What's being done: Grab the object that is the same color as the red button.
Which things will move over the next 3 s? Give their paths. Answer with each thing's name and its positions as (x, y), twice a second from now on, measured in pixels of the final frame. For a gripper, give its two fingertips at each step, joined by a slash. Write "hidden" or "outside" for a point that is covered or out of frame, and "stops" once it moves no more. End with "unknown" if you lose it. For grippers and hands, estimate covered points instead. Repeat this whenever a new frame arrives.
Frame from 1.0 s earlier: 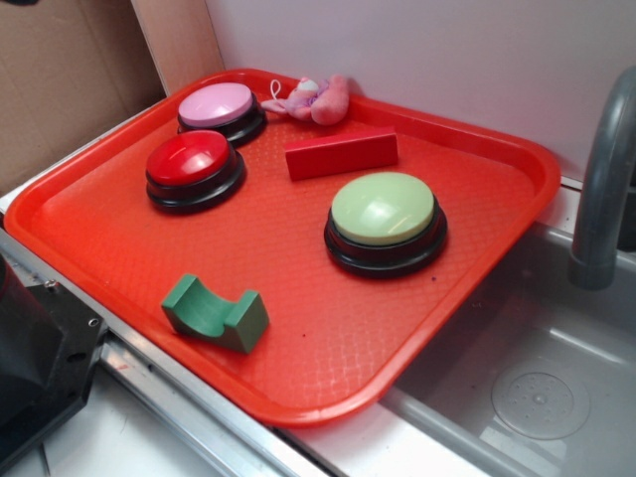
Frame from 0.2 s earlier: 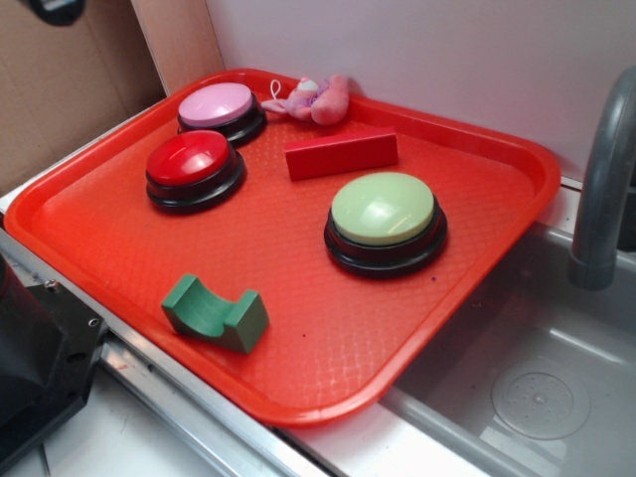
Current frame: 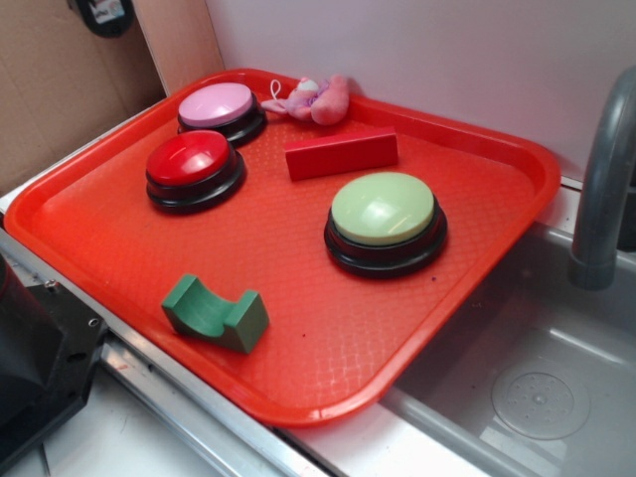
red rectangular block: (341, 153) (341, 153) (341, 153) (341, 153) (342, 151) (336, 147) (302, 69)
robot's right gripper: outside/(123, 24) (205, 20)/(227, 59) (282, 81)/(298, 120) (306, 129)/(319, 166) (313, 151)/(324, 181) (311, 160)/(317, 179) (270, 88)/(283, 107)

